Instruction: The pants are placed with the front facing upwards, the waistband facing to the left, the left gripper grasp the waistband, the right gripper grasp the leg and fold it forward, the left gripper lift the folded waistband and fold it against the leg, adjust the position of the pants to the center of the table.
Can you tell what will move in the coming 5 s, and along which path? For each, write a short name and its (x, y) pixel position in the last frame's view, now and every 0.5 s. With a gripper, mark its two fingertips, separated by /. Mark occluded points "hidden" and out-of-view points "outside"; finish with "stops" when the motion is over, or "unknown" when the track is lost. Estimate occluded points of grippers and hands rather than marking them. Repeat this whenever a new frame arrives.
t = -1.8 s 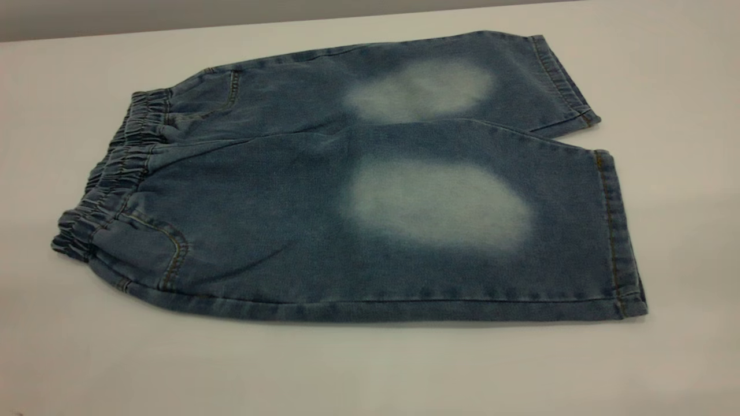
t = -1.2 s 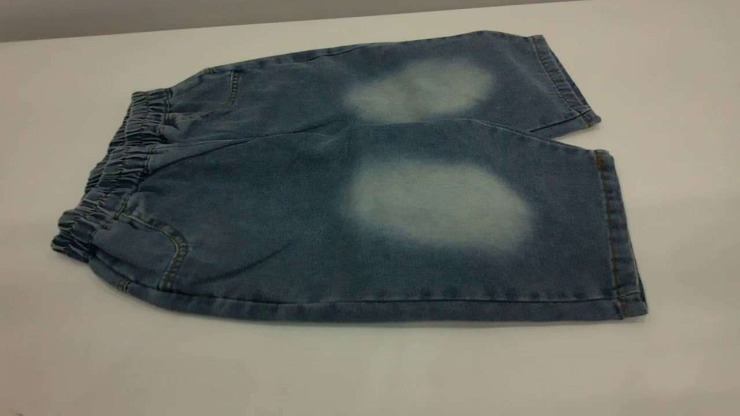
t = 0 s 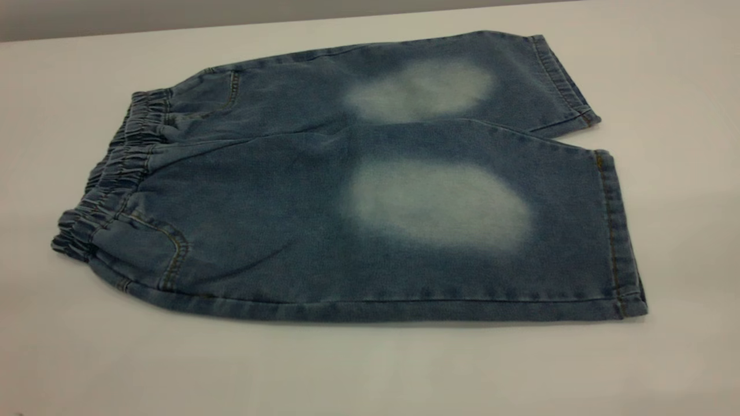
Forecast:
left gripper: outside outside outside outside outside (38, 154)/(0, 173) (38, 154)/(0, 173) (38, 154)/(0, 173) (38, 154)/(0, 173) (38, 153)/(0, 173) (51, 173)/(10, 191)
right gripper: outside outside outside outside outside (610, 249)/(671, 285) (607, 274)/(667, 305) (596, 286)/(652, 318) (578, 276)/(628, 310) (596, 281)/(617, 298) (603, 280)/(614, 291)

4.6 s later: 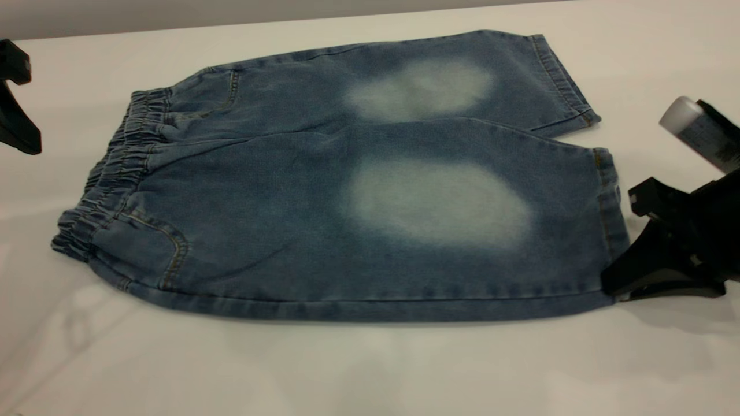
blue denim pants: (360, 188) (359, 188) (359, 187) (358, 186) (358, 185) (349, 189) (333, 181) (339, 136) (338, 104) (340, 93) (342, 82)
left gripper: (38, 153)/(0, 173) (55, 181)/(14, 198) (72, 210)/(28, 224) (90, 239)/(42, 249) (93, 241)/(80, 247) (76, 264)/(67, 269) (47, 200)/(40, 206) (49, 137)/(41, 141) (60, 85)/(52, 90) (99, 49)/(91, 53) (134, 19)/(126, 21)
right gripper: (605, 287)/(615, 297) (603, 278)/(614, 289) (601, 269)/(613, 281) (599, 260)/(612, 273) (596, 257)/(608, 270) (592, 254)/(605, 267) (585, 211)/(597, 221) (579, 106)/(591, 116) (577, 35)/(588, 46) (561, 19)/(572, 27) (548, 5)/(558, 12)

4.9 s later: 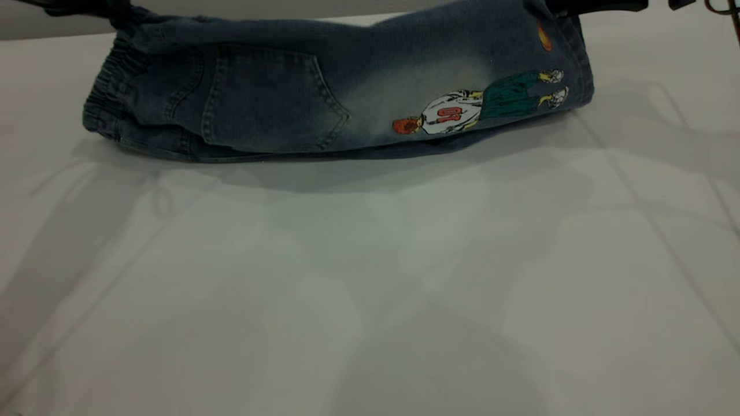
blue denim pants: (342, 84) (342, 70) (346, 65) (351, 69) (348, 77) (346, 81) (346, 81) (346, 81) (347, 81) (357, 78) (375, 75)
left gripper: (131, 20)/(123, 22) (154, 15)/(146, 18) (165, 16)/(157, 17) (173, 32)/(164, 34) (176, 35)/(156, 35) (149, 26)/(105, 29) (115, 46)/(62, 52) (104, 87)/(57, 94) (111, 107)/(66, 115) (136, 112)/(94, 124) (156, 110)/(115, 120)
right gripper: (548, 5)/(558, 12) outside outside (524, 14)/(533, 23) outside outside outside outside outside outside outside

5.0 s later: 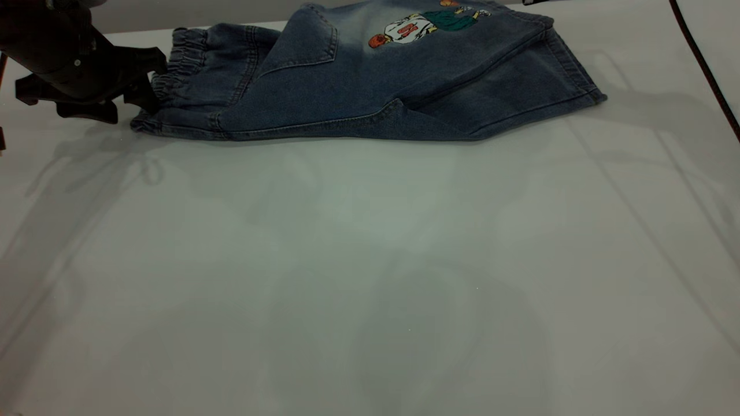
blue denim pants: (375, 75) (375, 75) (375, 75) (375, 75) (374, 76) (367, 75) (355, 73) (345, 73) (350, 75) (361, 74) (361, 74)
left gripper: (156, 111)/(116, 121) (155, 99)/(113, 110) (165, 96)/(123, 106) (178, 101)/(145, 109) (170, 105)/(155, 110) (154, 68)/(145, 71) outside outside outside outside outside
right gripper: outside outside outside outside outside (399, 5)/(446, 20) (361, 32)/(409, 46) (316, 74)/(366, 84) (285, 122)/(337, 122) (252, 130)/(307, 125) (289, 78)/(345, 74)

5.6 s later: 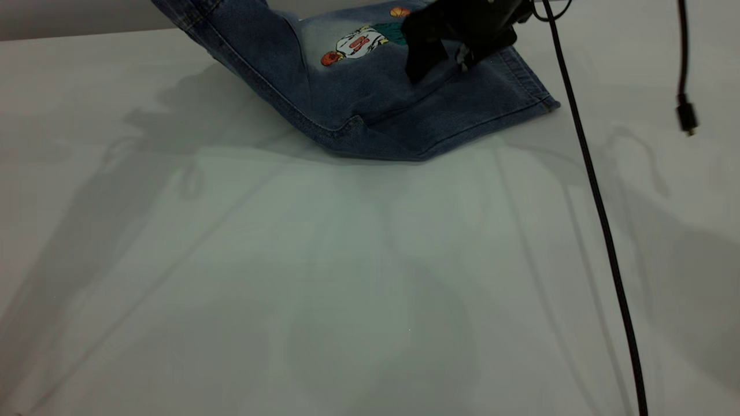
blue denim pants: (362, 76) (355, 83) (347, 90) (347, 90) (350, 95) (356, 98) (361, 101) stops
left gripper: outside outside outside outside outside outside (419, 32)/(409, 32) outside outside (339, 23)/(286, 8) (349, 70)/(300, 53)
right gripper: (413, 80)/(462, 67) (386, 109)/(434, 93) (360, 133)/(408, 114) (395, 18)/(444, 4) outside outside outside outside outside outside outside

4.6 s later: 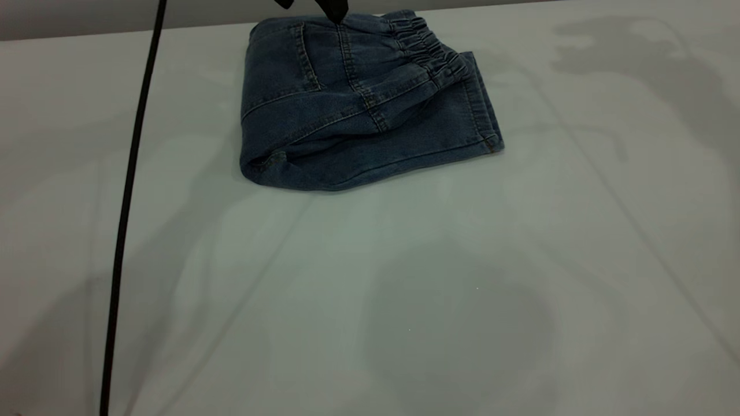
blue denim pants: (361, 104) (362, 104) (373, 113) (384, 128) (387, 132) (391, 132) (391, 132) (400, 134) (408, 135) stops
left gripper: (339, 23)/(286, 8) (351, 82)/(303, 64) (369, 108)/(344, 94) (375, 125)/(334, 113) (382, 125)/(332, 120) (388, 102)/(339, 91) (366, 111)/(352, 95) (378, 108)/(348, 88) (388, 106)/(345, 81) outside outside

